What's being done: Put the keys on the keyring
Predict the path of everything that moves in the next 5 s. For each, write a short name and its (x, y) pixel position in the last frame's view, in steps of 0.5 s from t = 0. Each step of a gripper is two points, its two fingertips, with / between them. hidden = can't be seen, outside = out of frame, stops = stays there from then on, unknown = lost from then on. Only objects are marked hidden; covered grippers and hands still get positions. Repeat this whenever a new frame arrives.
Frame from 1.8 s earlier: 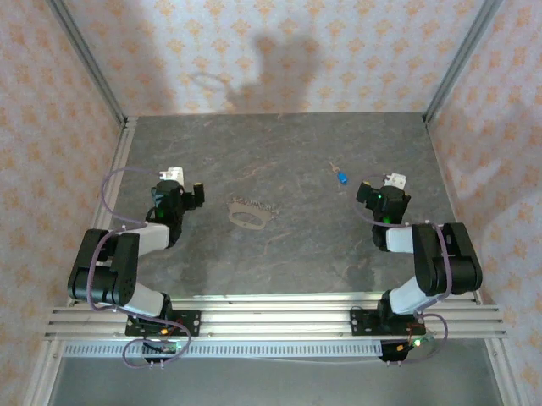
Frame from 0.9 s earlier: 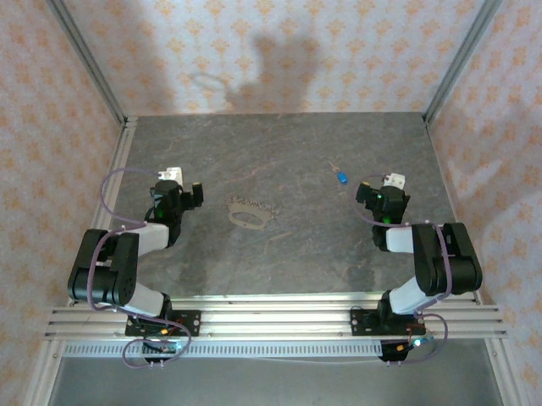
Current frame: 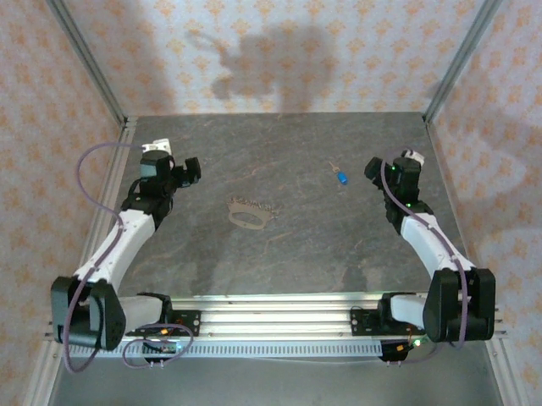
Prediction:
robot's left gripper: (160, 167)/(191, 161) (182, 181)/(209, 172) (199, 189)/(224, 180) (200, 189)/(225, 179) (201, 189)/(225, 179) (201, 189)/(226, 179) (202, 189)/(226, 179) (202, 188)/(226, 178) stops
robot's right gripper: (376, 163)/(397, 175) (310, 202)/(324, 203) (285, 224)/(295, 220) (277, 222)/(284, 219) (272, 222)/(278, 219) (270, 222)/(276, 218) (273, 221)/(275, 219) (273, 212)/(273, 212) (269, 211)/(277, 207) (269, 221)/(275, 218) (269, 215)/(275, 213)

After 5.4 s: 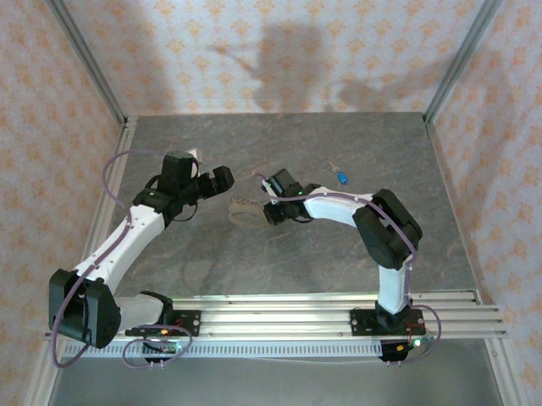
metal key organizer plate with rings: (251, 213) (251, 213) (251, 213) (251, 213) (255, 203) (258, 202) (257, 214) (257, 225) stops
robot's left gripper: (205, 186)/(229, 176) (205, 186)/(230, 177) (205, 186)/(230, 177) (205, 186)/(230, 177) (205, 186)/(230, 176) (214, 170)/(237, 163) (221, 164)/(243, 159) (219, 168)/(241, 162) (219, 173)/(242, 167) stops
robot's right gripper: (269, 215)/(274, 213) (270, 215)/(274, 213) (271, 214)/(273, 214) (273, 216)/(273, 216) (275, 201)/(275, 201) (285, 172)/(285, 172) (282, 181)/(282, 181) (280, 227)/(280, 227) (283, 221)/(290, 219) (282, 226)/(288, 224) (283, 231)/(287, 231)

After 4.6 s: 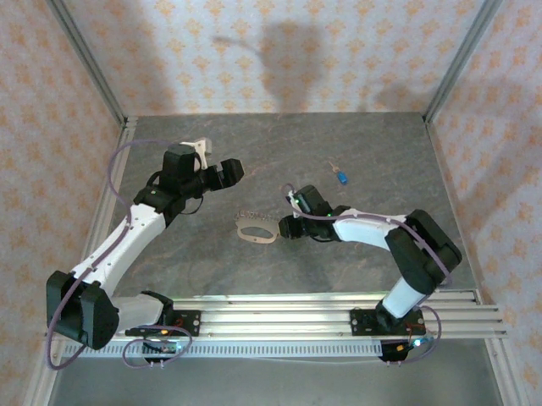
metal key organizer plate with rings: (258, 228) (258, 226) (257, 226) (257, 226) (257, 226) (258, 225) (261, 210) (265, 193) (267, 192) (273, 190) (278, 187)
robot's left gripper: (218, 173)/(241, 167) (218, 173)/(241, 167) (218, 173)/(241, 167) (218, 174)/(241, 168) (218, 174)/(241, 168) (218, 174)/(241, 168) (218, 170)/(241, 164) (239, 162)/(250, 161) (259, 158)/(266, 157) (283, 155)/(289, 155) (284, 154)/(290, 154)
robot's right gripper: (282, 228)/(288, 227) (283, 231)/(287, 230) (279, 224)/(283, 223) (280, 225)/(284, 224) (281, 226)/(285, 226) (284, 226)/(284, 226) (285, 181)/(285, 181) (278, 175)/(278, 175) (280, 169)/(280, 169) (285, 163)/(285, 163) (294, 161)/(294, 161)

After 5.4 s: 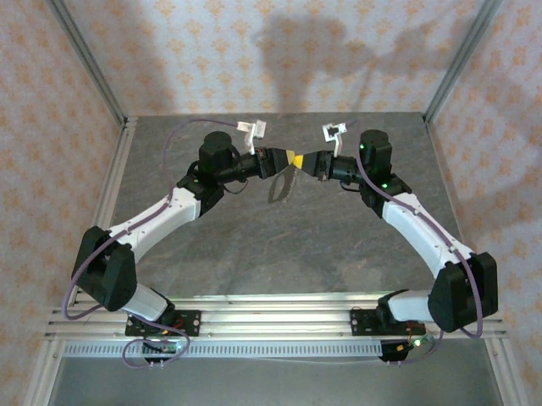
metal key organizer plate with rings: (283, 185) (287, 187) (291, 189) (295, 189) (296, 189) (296, 188) (292, 185) (292, 179) (296, 173) stops
robot's left gripper: (290, 154)/(294, 154) (292, 156)/(293, 156) (291, 158)/(295, 160) (291, 161)/(291, 162) (291, 162)/(291, 162) (292, 162)/(292, 162) (292, 163)/(292, 163) (278, 157)/(286, 158) (284, 149)/(288, 149) (291, 146)/(295, 146) (294, 143)/(297, 144)
robot's right gripper: (294, 160)/(294, 160) (294, 160)/(294, 160) (292, 161)/(292, 161) (292, 162)/(292, 162) (292, 163)/(292, 163) (295, 162)/(296, 162) (296, 162)/(296, 162) (300, 156)/(300, 156) (303, 148)/(303, 148) stops

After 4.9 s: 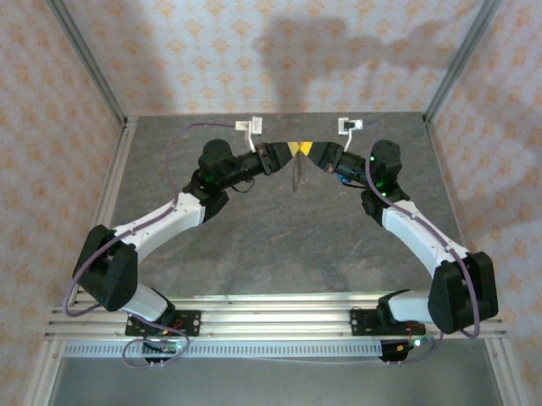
metal key organizer plate with rings: (298, 173) (296, 174) (295, 177) (298, 179) (301, 178) (304, 176) (306, 174) (303, 170) (302, 166) (304, 159) (306, 153)
robot's left gripper: (293, 145)/(297, 145) (296, 144)/(298, 144) (295, 147)/(295, 147) (299, 153)/(299, 153) (300, 137)/(300, 137) (303, 144)/(303, 144) (304, 143)/(304, 143) (305, 141)/(305, 141) (305, 139)/(305, 139) (288, 124)/(295, 122) (279, 118)/(286, 115)
robot's right gripper: (301, 145)/(301, 145) (300, 146)/(300, 146) (300, 147)/(300, 147) (330, 131)/(333, 134) (327, 137)/(329, 139) (315, 140)/(316, 141) (311, 141)/(312, 142) (310, 141)/(311, 142) (310, 142)/(310, 142) (313, 137)/(313, 137) (318, 122)/(318, 122)

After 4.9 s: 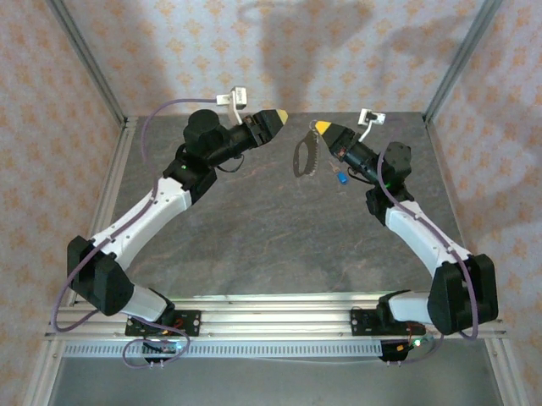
robot's left gripper: (278, 118)/(285, 114) (292, 122)/(298, 118) (295, 112)/(300, 109) (303, 115)/(306, 113) (305, 115)/(305, 115) (305, 124)/(305, 124) (296, 122)/(296, 122) (300, 121)/(300, 121) stops

